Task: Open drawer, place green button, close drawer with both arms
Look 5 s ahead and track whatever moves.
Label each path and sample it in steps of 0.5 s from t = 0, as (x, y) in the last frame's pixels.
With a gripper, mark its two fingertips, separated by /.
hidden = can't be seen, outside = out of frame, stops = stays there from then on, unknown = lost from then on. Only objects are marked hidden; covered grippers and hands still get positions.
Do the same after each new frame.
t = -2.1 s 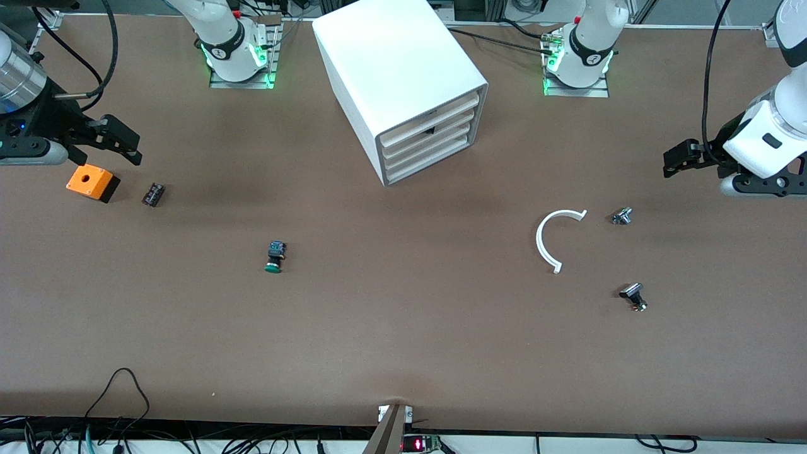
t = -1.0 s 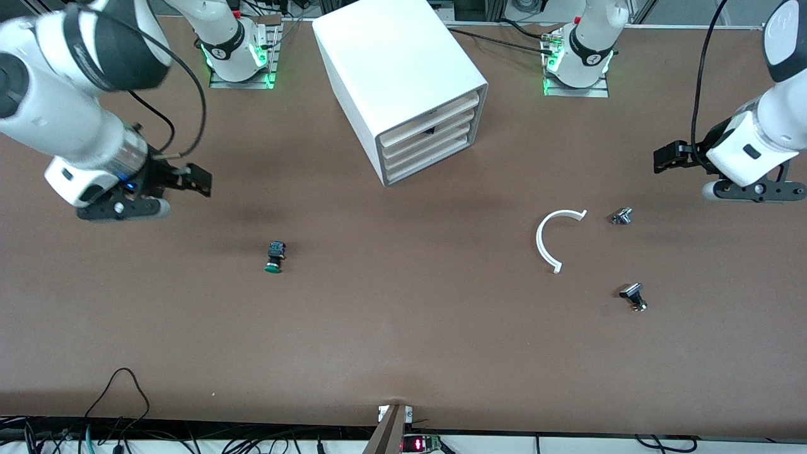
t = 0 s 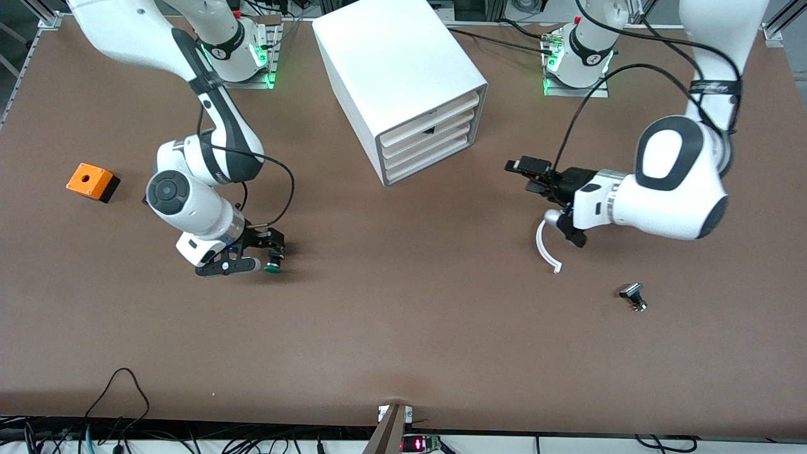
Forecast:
green push button: (275, 257) (275, 257) (275, 257) (273, 257) (270, 257) (279, 252) (311, 236) (350, 219) (393, 207) (435, 195) (454, 194)
white drawer: (407, 129) (407, 129) (407, 129) (407, 129) (407, 129) (407, 129) (412, 134) (427, 151) (434, 161) (442, 171) (445, 175)
robot's left gripper: (506, 166)/(525, 185) (476, 155)/(485, 175) (455, 146)/(458, 164) (445, 144)/(446, 158) (439, 137)/(440, 149) (435, 134)/(435, 140) (440, 146)/(441, 148) (462, 173)/(462, 175) (476, 192)/(476, 194) (481, 198)/(485, 209) (494, 210)/(507, 219)
robot's right gripper: (242, 252)/(277, 248) (257, 255)/(289, 252) (270, 255)/(285, 253) (269, 256)/(284, 256) (267, 252)/(283, 256) (280, 242)/(294, 252) (317, 226)/(328, 240) (361, 201)/(372, 215) (414, 179)/(423, 193) (453, 183)/(461, 195) (459, 186)/(467, 198)

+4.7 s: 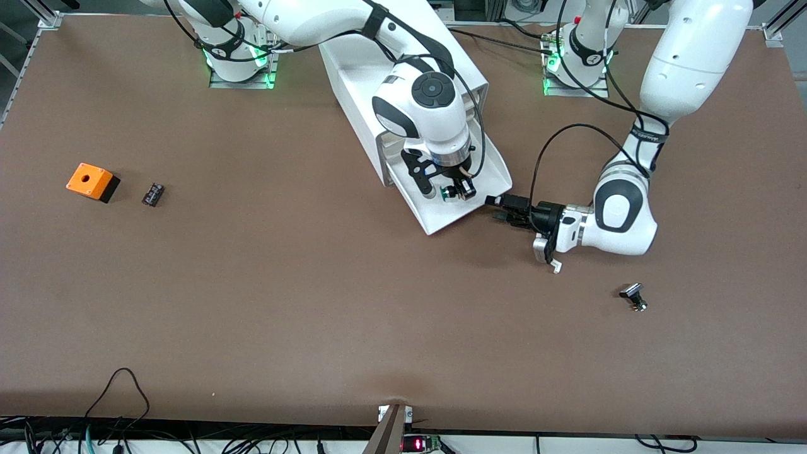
green push button: (453, 190) (455, 196) (458, 202) (458, 202) (458, 202) (452, 198) (439, 179) hidden hidden hidden hidden
white drawer: (445, 175) (445, 175) (445, 175) (445, 175) (445, 175) (440, 170) (426, 152) (416, 139) (409, 130) stops
robot's left gripper: (486, 201)/(493, 214) (501, 219)/(519, 225) (513, 233)/(540, 229) (509, 245)/(542, 234) (472, 242)/(501, 230) (449, 222)/(477, 210) (432, 204)/(461, 194) (420, 179)/(450, 170) (412, 165)/(442, 157) (443, 192)/(475, 182) (520, 211)/(560, 207)
robot's right gripper: (458, 184)/(466, 196) (459, 189)/(466, 201) (444, 197)/(459, 225) (384, 210)/(404, 242) (297, 229)/(327, 257) (227, 237)/(265, 256) (153, 229)/(197, 239) (112, 197)/(158, 202) (92, 158)/(140, 162) (90, 145)/(138, 148) (92, 144)/(142, 144)

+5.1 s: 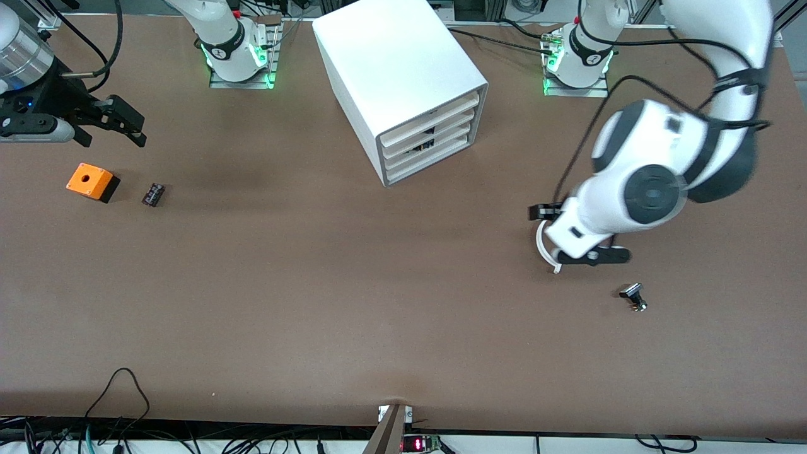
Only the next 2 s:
robot's left gripper: (539, 214)/(581, 213) (629, 200)/(676, 212) (654, 171)/(704, 181) (661, 172)/(712, 182) (662, 161)/(712, 167)

